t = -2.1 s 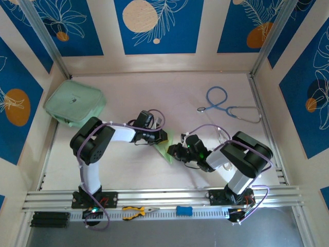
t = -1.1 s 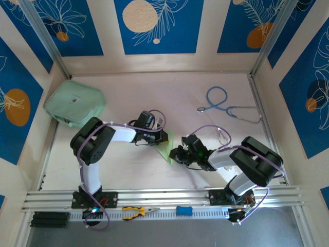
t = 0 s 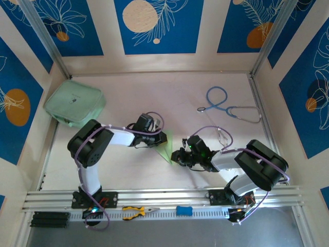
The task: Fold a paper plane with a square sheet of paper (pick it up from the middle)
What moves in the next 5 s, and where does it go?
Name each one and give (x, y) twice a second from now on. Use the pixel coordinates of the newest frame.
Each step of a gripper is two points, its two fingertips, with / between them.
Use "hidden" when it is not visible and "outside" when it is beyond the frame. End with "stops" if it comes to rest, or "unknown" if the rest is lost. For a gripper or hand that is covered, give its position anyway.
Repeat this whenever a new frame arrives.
robot's right gripper: (171, 158)/(172, 159) (170, 160)/(171, 160) (169, 161)/(170, 161) (169, 162)/(170, 162) (169, 162)/(171, 163) (170, 162)/(172, 163) (172, 162)/(173, 163) (172, 163)/(173, 163) (173, 163)/(174, 164) stops

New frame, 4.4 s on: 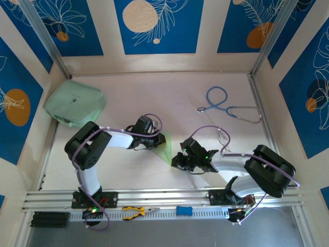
robot's left gripper: (165, 142)/(166, 142) (165, 142)/(166, 142) (165, 142)/(166, 142) (165, 142)/(166, 142) (165, 142)/(166, 142) (165, 142)/(166, 142) (164, 142)/(166, 141) (166, 143)/(167, 142) (166, 149)/(167, 148) stops
robot's right gripper: (172, 164)/(173, 164) (172, 165)/(174, 165) (173, 158)/(174, 159) (163, 153)/(163, 153) (165, 155)/(166, 155) (167, 158)/(167, 158) stops

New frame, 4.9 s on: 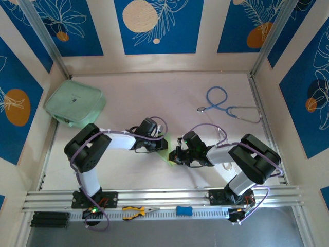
robot's right gripper: (168, 159)/(169, 159) (168, 156)/(168, 156) (169, 161)/(169, 161) (172, 168)/(172, 168) (175, 160)/(176, 160) (166, 153)/(166, 153) (165, 155)/(165, 155) (165, 155)/(165, 156) (168, 159)/(168, 159) (165, 155)/(165, 155) (166, 156)/(166, 156)

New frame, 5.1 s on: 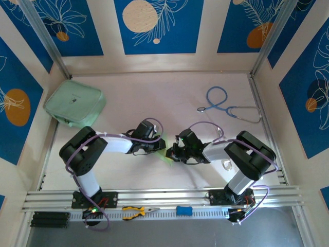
robot's left gripper: (163, 147)/(165, 146) (165, 147)/(165, 147) (164, 151)/(164, 150) (161, 145)/(162, 145) (162, 145)/(162, 145) (162, 145)/(162, 145) (159, 141)/(159, 141) (156, 137)/(157, 136) (153, 132)/(153, 132) (150, 128)/(150, 128) (148, 127)/(148, 126)

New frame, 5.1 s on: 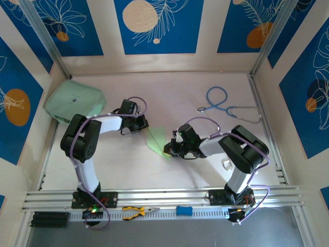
light green folded paper plane: (157, 141) (157, 141) (158, 142) (158, 142) (158, 142) (158, 142) (158, 142) (157, 143) (156, 147) stops
robot's left gripper: (147, 126)/(147, 126) (152, 125)/(153, 125) (159, 139)/(160, 139) (159, 140)/(160, 139) (159, 140)/(160, 139) (159, 140)/(160, 139) (159, 140)/(160, 140) (159, 141)/(159, 140) (157, 143)/(157, 143) stops
robot's right gripper: (164, 152)/(164, 152) (164, 153)/(164, 153) (165, 153)/(165, 153) (163, 146)/(163, 146) (166, 153)/(166, 153) (171, 158)/(171, 158) (163, 150)/(163, 150) (172, 159)/(173, 159) (171, 160)/(177, 164) (170, 160)/(177, 163) (169, 161)/(174, 164)

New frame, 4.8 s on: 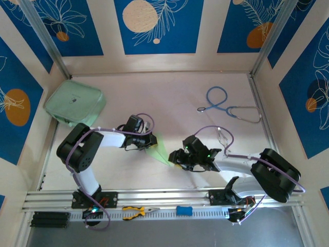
robot's left gripper: (157, 144)/(158, 143) (157, 144)/(158, 143) (157, 144)/(158, 143) (157, 143)/(157, 143) (157, 143)/(157, 143) (156, 143)/(157, 143) (156, 142)/(156, 142) (156, 142)/(156, 142) (156, 142)/(156, 142) (156, 142)/(156, 142) (156, 139)/(158, 137)
robot's right gripper: (170, 159)/(176, 163) (169, 161)/(173, 164) (168, 160)/(172, 163) (170, 163)/(174, 166) (168, 162)/(172, 165) (168, 161)/(172, 164) (167, 162)/(172, 165) (166, 161)/(170, 164) (164, 155)/(168, 159) (162, 154)/(166, 156) (164, 154)/(165, 154)

